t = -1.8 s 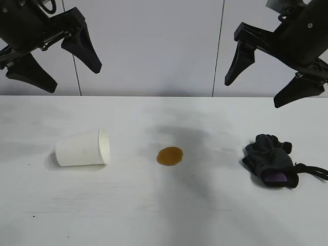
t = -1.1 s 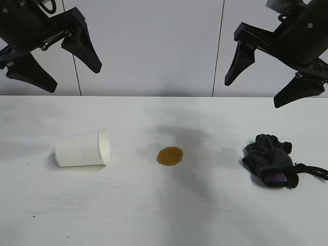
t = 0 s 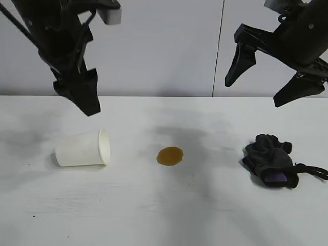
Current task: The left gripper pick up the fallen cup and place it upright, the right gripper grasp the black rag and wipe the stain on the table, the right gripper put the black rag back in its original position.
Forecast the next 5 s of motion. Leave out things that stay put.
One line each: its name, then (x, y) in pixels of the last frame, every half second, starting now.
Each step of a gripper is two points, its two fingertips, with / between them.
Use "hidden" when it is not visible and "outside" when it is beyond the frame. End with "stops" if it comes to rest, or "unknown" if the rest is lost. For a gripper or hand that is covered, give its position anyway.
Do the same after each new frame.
white paper cup: (83, 149) (83, 149) (83, 149) (83, 150) (84, 149) (104, 108) (121, 68) (125, 109) (109, 128) (104, 138) (104, 141)
robot's left gripper: (88, 94)/(95, 115) (102, 129)/(100, 154) (102, 140)/(100, 167) (102, 155)/(99, 182) (103, 159)/(102, 176) (116, 103)/(125, 113) (141, 50)/(147, 54) (142, 101)/(145, 107) (126, 123)/(128, 133) (119, 118)/(122, 134) (117, 96)/(122, 105)

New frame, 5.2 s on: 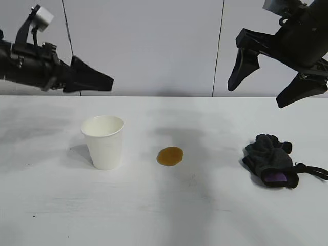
black rag: (273, 161) (273, 161) (273, 161) (275, 163) (260, 135) (192, 127) (175, 157) (194, 154) (208, 148) (220, 142) (232, 134)
robot's left gripper: (105, 85)/(117, 85) (80, 93)/(106, 83) (78, 94)/(106, 85) (78, 95)/(106, 85) (78, 95)/(106, 85) (78, 95)/(105, 85) (78, 95)/(105, 85) (76, 95)/(104, 87) stops
robot's right gripper: (239, 97)/(270, 107) (239, 98)/(270, 108) (271, 127)/(304, 131) (264, 167)/(286, 170) (256, 140)/(261, 141) (181, 114)/(186, 115) (162, 160)/(166, 161) (196, 151)/(200, 151) (161, 157)/(165, 157) (214, 146)/(218, 146) (225, 130)/(229, 131)

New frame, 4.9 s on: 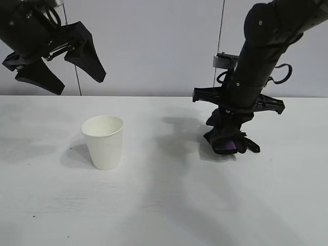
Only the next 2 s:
black rag: (228, 134) (255, 137) (255, 156) stops
robot's right gripper: (222, 134)/(226, 134) (247, 136)/(251, 136) (242, 134)/(271, 137) (236, 98)/(269, 108) (238, 93)/(271, 103)

